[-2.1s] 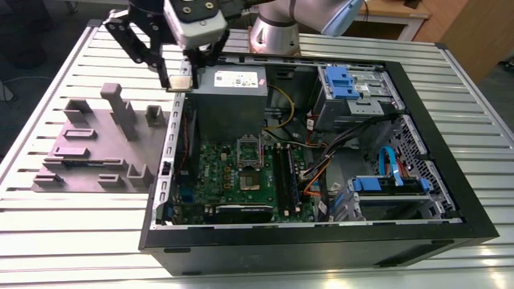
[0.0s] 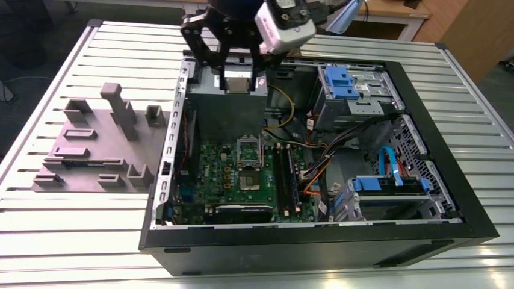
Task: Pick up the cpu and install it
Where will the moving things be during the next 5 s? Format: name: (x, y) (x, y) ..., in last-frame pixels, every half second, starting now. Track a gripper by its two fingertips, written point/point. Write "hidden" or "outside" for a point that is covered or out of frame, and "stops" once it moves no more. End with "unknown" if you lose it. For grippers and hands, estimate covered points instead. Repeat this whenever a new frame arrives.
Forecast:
square silver CPU: (238, 84) (241, 85) (245, 85) (248, 86) (251, 87) (253, 89) (255, 92) (256, 97) (257, 102) (258, 108) (259, 112)
gripper: (254, 89)/(228, 89) (264, 89)/(238, 89) (264, 89)/(239, 89) (264, 89)/(239, 89) (264, 90)/(239, 89) (265, 91)/(239, 91) (269, 95)/(244, 94) (270, 101)/(245, 100) (270, 109)/(245, 108) (272, 113)/(248, 112) (273, 116)/(249, 116)

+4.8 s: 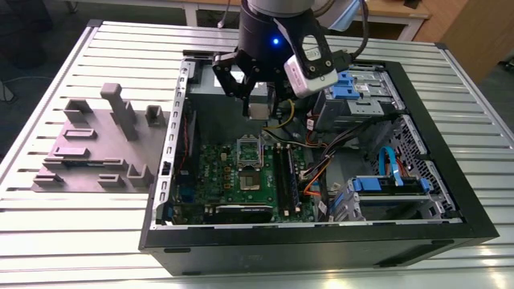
square silver CPU: (259, 112) (259, 113) (259, 114) (259, 114) (259, 116) (259, 120) (260, 125) (261, 129) (261, 133) (260, 137) (260, 137)
gripper: (273, 115)/(249, 114) (273, 117)/(249, 116) (273, 117)/(249, 117) (273, 117)/(249, 117) (273, 119)/(249, 118) (272, 124)/(249, 123) (273, 129)/(250, 128) (274, 132)/(251, 131) (274, 137)/(252, 136) stops

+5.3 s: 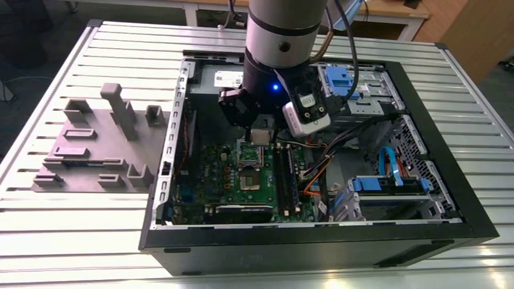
square silver CPU: (260, 137) (260, 138) (260, 138) (259, 145) (259, 150) (258, 154) (258, 158) (258, 162) (258, 166) (256, 169) (255, 171)
gripper: (273, 141)/(251, 140) (273, 141)/(251, 140) (273, 142)/(251, 141) (271, 146)/(250, 146) (271, 154)/(250, 153) (271, 157)/(249, 157) (270, 161)/(249, 161) (271, 167)/(249, 167) (270, 169)/(249, 169) (269, 172)/(249, 172) (268, 174)/(247, 174)

